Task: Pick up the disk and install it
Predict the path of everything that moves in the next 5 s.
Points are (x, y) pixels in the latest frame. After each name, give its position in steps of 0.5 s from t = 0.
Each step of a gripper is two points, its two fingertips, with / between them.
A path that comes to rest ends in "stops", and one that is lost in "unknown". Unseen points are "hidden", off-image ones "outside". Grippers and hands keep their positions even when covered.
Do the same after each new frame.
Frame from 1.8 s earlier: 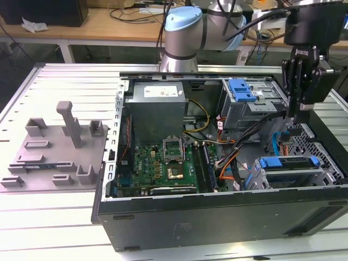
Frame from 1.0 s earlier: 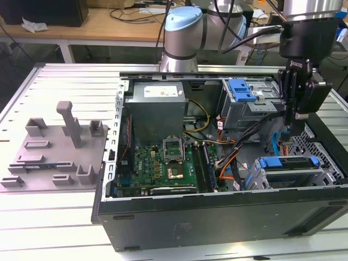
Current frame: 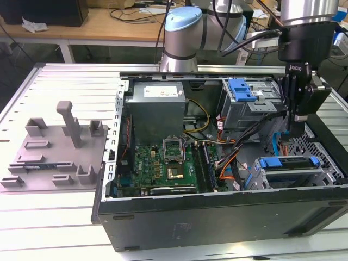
black power connector with colored wires: (294, 132) (294, 132) (294, 132) (294, 132) (295, 132) (296, 132) (297, 132) (300, 139) stops
gripper: (295, 131)/(297, 132) (296, 131)/(297, 133) (297, 131)/(299, 132) (296, 128)/(298, 130) (293, 124)/(294, 126) (293, 121)/(295, 123) (296, 125)/(298, 127) (304, 137)/(305, 139) (300, 139)/(302, 141) stops

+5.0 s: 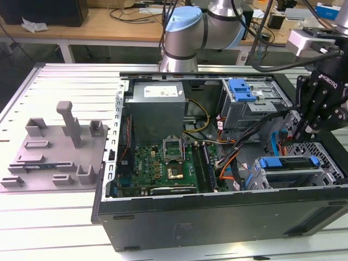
black power connector with colored wires: (298, 139) (300, 141) (301, 143) (302, 144) (302, 145) (302, 146) (303, 147) (303, 148) (303, 149) stops
gripper: (300, 136)/(302, 139) (301, 139)/(303, 141) (303, 141)/(305, 144) (304, 142)/(306, 145) (305, 143)/(307, 145) (305, 143)/(307, 146) (306, 145)/(308, 147) (307, 147)/(309, 149) stops

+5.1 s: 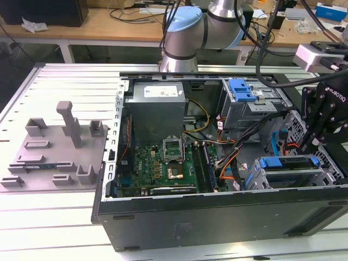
black power connector with colored wires: (303, 151) (303, 151) (303, 152) (303, 152) (303, 152) (302, 153) (302, 154) (302, 155) (301, 156) stops
gripper: (306, 148)/(308, 150) (306, 148)/(308, 151) (306, 148)/(308, 151) (306, 149)/(308, 151) (305, 149)/(307, 152) (305, 150)/(307, 152) (305, 150)/(307, 153) (304, 151)/(306, 154) (304, 152)/(306, 155) (303, 154)/(305, 157) (303, 155)/(304, 157)

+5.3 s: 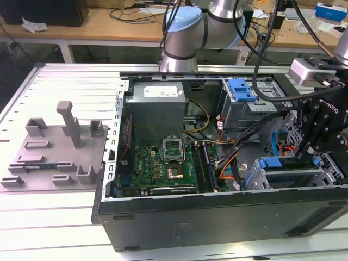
gripper: (302, 155)/(304, 158) (301, 152)/(307, 160) (305, 147)/(311, 155) (305, 147)/(311, 155) (305, 147)/(311, 155) (305, 147)/(311, 155) (307, 143)/(313, 151) (311, 135)/(318, 143) (309, 134)/(316, 141) (302, 130)/(309, 137) (296, 133)/(302, 139)

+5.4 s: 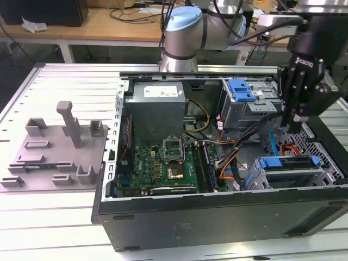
gripper: (288, 128)/(294, 133) (282, 121)/(288, 126) (285, 124)/(291, 129) (285, 126)/(291, 131) (284, 128)/(288, 132) (285, 130)/(290, 135) (282, 133)/(287, 137) stops

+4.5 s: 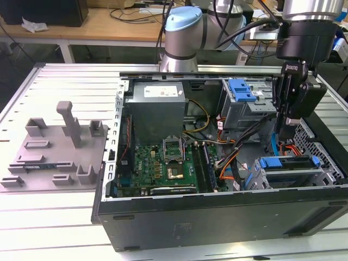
gripper: (282, 133)/(287, 137) (282, 133)/(286, 137) (283, 135)/(285, 136) (283, 135)/(285, 136) (282, 133)/(283, 135) (280, 132)/(281, 133) (286, 134)/(287, 136) (286, 136)/(287, 138) (284, 135)/(285, 137) (287, 139)/(288, 141) (289, 143)/(290, 145)

